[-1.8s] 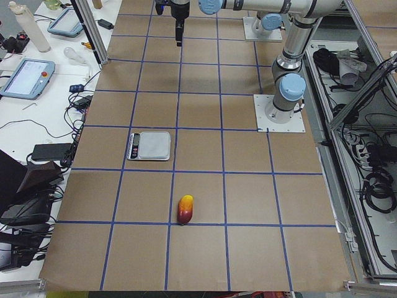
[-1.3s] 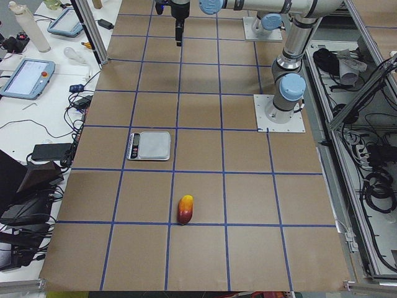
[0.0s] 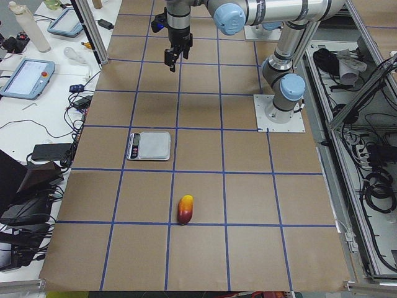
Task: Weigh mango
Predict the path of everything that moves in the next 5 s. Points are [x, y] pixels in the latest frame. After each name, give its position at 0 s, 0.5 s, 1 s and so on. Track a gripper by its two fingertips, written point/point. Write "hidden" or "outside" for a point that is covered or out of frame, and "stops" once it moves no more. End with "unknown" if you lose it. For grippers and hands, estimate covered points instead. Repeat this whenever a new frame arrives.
red and yellow mango: [185, 210] [185, 210] [185, 210] [185, 210] [185, 210] [185, 210] [185, 210] [185, 210] [185, 209] [184, 209] [169, 181]
robot's left gripper: [173, 72]/[185, 60] [170, 112]/[191, 104] [169, 156]/[192, 150] [169, 186]/[192, 183] [169, 200]/[190, 200] [175, 208]/[195, 209] [178, 210]/[197, 211] [179, 210]/[198, 211] [181, 212]/[193, 213] [178, 210]/[192, 212] [165, 186]/[179, 187]

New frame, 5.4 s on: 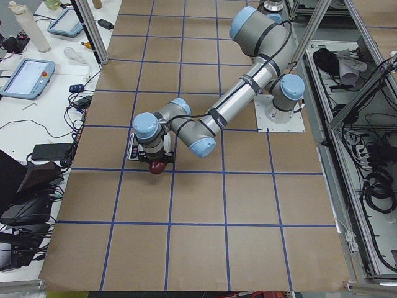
red and yellow mango: [158, 161] [156, 154] [153, 148] [150, 143] stops
robot's left gripper: [154, 165]/[167, 165] [147, 147]/[159, 147] [147, 146]/[158, 145] [146, 146]/[158, 146] [145, 145]/[158, 145] [141, 140]/[159, 139] [150, 123]/[170, 120] [170, 99]/[189, 91] [175, 78]/[189, 67] [178, 54]/[186, 42] [183, 46]/[186, 33]

